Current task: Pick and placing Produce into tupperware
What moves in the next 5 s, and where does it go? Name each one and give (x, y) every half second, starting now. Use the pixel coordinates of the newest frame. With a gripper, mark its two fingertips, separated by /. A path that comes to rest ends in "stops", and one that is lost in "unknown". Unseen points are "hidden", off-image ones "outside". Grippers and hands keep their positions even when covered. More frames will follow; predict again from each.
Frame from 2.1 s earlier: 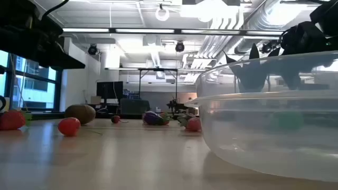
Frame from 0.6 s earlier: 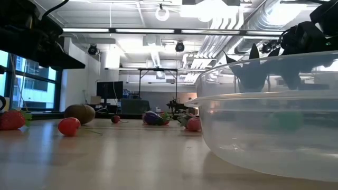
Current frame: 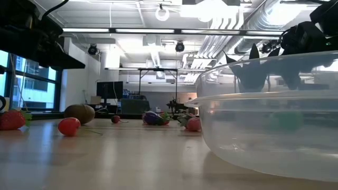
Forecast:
clear plastic tupperware: (283, 115) (283, 115) (283, 115) (283, 115) (283, 115) (281, 115) (234, 115) (204, 115) (184, 114) (165, 114) (162, 114)
robot's left gripper: (85, 67)/(85, 67) (86, 66)/(86, 66) (88, 52)/(88, 52) (88, 46)/(87, 45) (87, 47)/(87, 47) (87, 48)/(87, 48) (86, 52)/(86, 52) stops
robot's right gripper: (260, 72)/(260, 72) (257, 68)/(257, 68) outside outside (252, 22)/(252, 22) (250, 138)/(250, 138) (189, 127)/(189, 127) (159, 119)/(159, 119) (149, 114)/(149, 114) (148, 114)/(148, 114) (164, 120)/(164, 120)

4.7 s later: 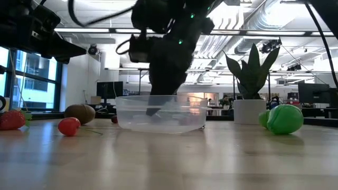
robot's right gripper: (150, 115)/(150, 115) (169, 122)/(169, 122) (188, 89)/(188, 89) (245, 53)/(245, 53) (288, 73)/(288, 73) (289, 82)/(291, 83) (264, 80)/(283, 85) (263, 100)/(285, 102) (259, 109)/(282, 111) (259, 118)/(283, 121) (258, 121)/(283, 125)

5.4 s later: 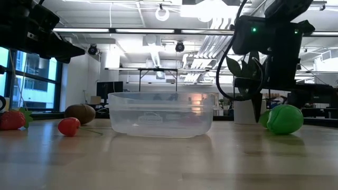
small green lime: (271, 119) (272, 119) (261, 111) (200, 54) (178, 80) (174, 101) (175, 113) (175, 116) stops
robot's right gripper: (260, 124)/(285, 128) (262, 125)/(284, 127) (249, 116)/(269, 120) (185, 53)/(197, 64) (159, 82)/(171, 89) (160, 114)/(171, 116) (160, 115)/(172, 117) (157, 109)/(172, 111) (181, 58)/(191, 56) (236, 62)/(241, 69) (294, 89)/(272, 91)

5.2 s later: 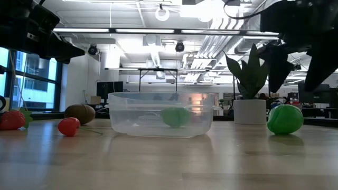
clear plastic tupperware: (162, 115) (162, 115) (162, 115) (162, 115) (162, 115) (162, 115) (162, 115) (162, 115) (172, 115) (192, 115) (192, 115)
small green lime: (175, 117) (175, 117) (175, 117) (175, 117) (175, 117) (175, 117) (175, 117) (175, 117) (179, 117) (186, 117) (185, 117)
large green fruit: (285, 119) (285, 119) (285, 119) (279, 112) (264, 94) (247, 82) (218, 89) (190, 97) (185, 105) (209, 111) (210, 113)
robot's right gripper: (304, 93)/(272, 93) (303, 118)/(269, 113) (304, 133)/(268, 127) (298, 133)/(270, 128) (293, 131)/(271, 127) (232, 68)/(223, 69) (169, 48)/(168, 55) (160, 101)/(158, 102) (197, 117)/(188, 116) (216, 123)/(204, 119) (209, 117)/(197, 114)

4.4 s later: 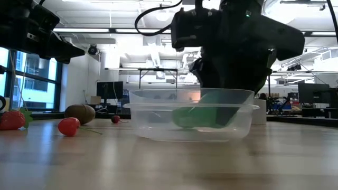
robot's right gripper: (216, 123)/(205, 120) (213, 123)/(199, 118) (184, 67)/(183, 70) (198, 89)/(206, 90) (196, 111)/(206, 113) (192, 117)/(203, 119) (198, 121)/(208, 122) (198, 123)/(207, 124) (198, 123)/(204, 124) (199, 123)/(204, 124) (192, 90)/(196, 92)

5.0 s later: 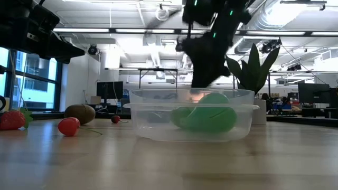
clear plastic tupperware: (192, 115) (192, 115) (196, 113) (198, 114) stops
small green lime: (184, 117) (184, 117) (190, 115) (193, 116) stops
red strawberry: (198, 99) (205, 82) hidden hidden hidden hidden hidden hidden hidden hidden hidden
robot's right gripper: (192, 90)/(196, 92) (203, 88)/(205, 91) (215, 116)/(215, 117) (215, 120)/(215, 121) (210, 109)/(209, 111) (191, 89)/(196, 89) (193, 111)/(194, 112) (191, 115)/(191, 115) (189, 118)/(189, 118) stops

